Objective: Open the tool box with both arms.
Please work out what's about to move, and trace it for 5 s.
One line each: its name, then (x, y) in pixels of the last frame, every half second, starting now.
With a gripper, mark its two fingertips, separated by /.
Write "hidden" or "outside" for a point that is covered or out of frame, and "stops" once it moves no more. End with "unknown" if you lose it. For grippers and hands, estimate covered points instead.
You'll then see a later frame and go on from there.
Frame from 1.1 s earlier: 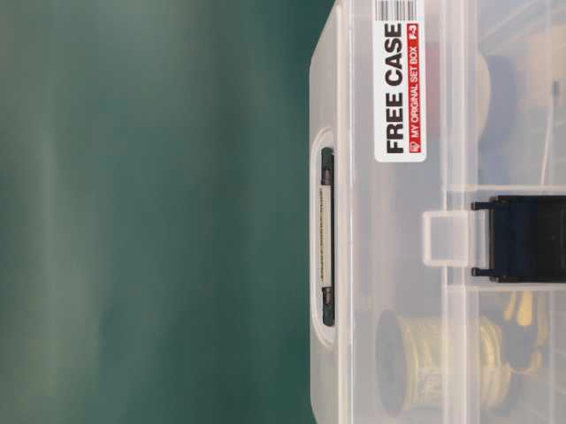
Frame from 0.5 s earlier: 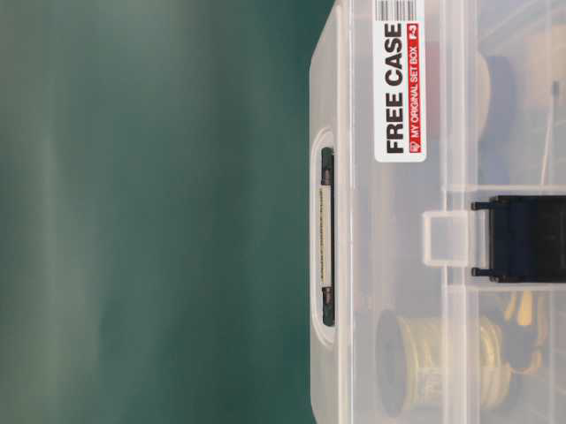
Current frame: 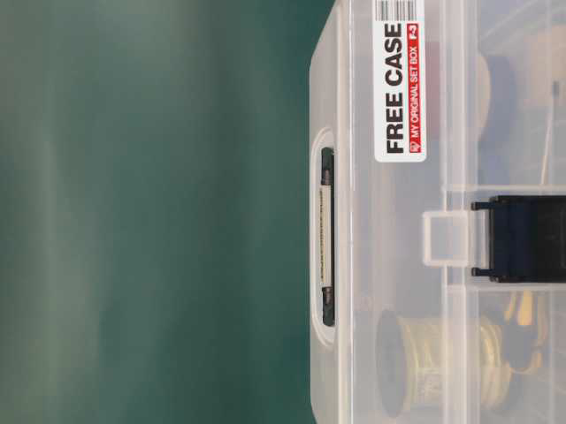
translucent plastic toolbox lid: (382, 237) (380, 237) (354, 236) (311, 234) (299, 231) (287, 229) (282, 228) (295, 230) (312, 231) stops
left gripper: outside outside outside outside outside outside (279, 399)/(285, 400) (284, 403)/(291, 405) (286, 413)/(294, 416) outside outside
right gripper: outside outside outside outside outside outside (260, 60)/(267, 56) (292, 58)/(299, 54) (282, 32)/(289, 28) (268, 3)/(274, 0) outside

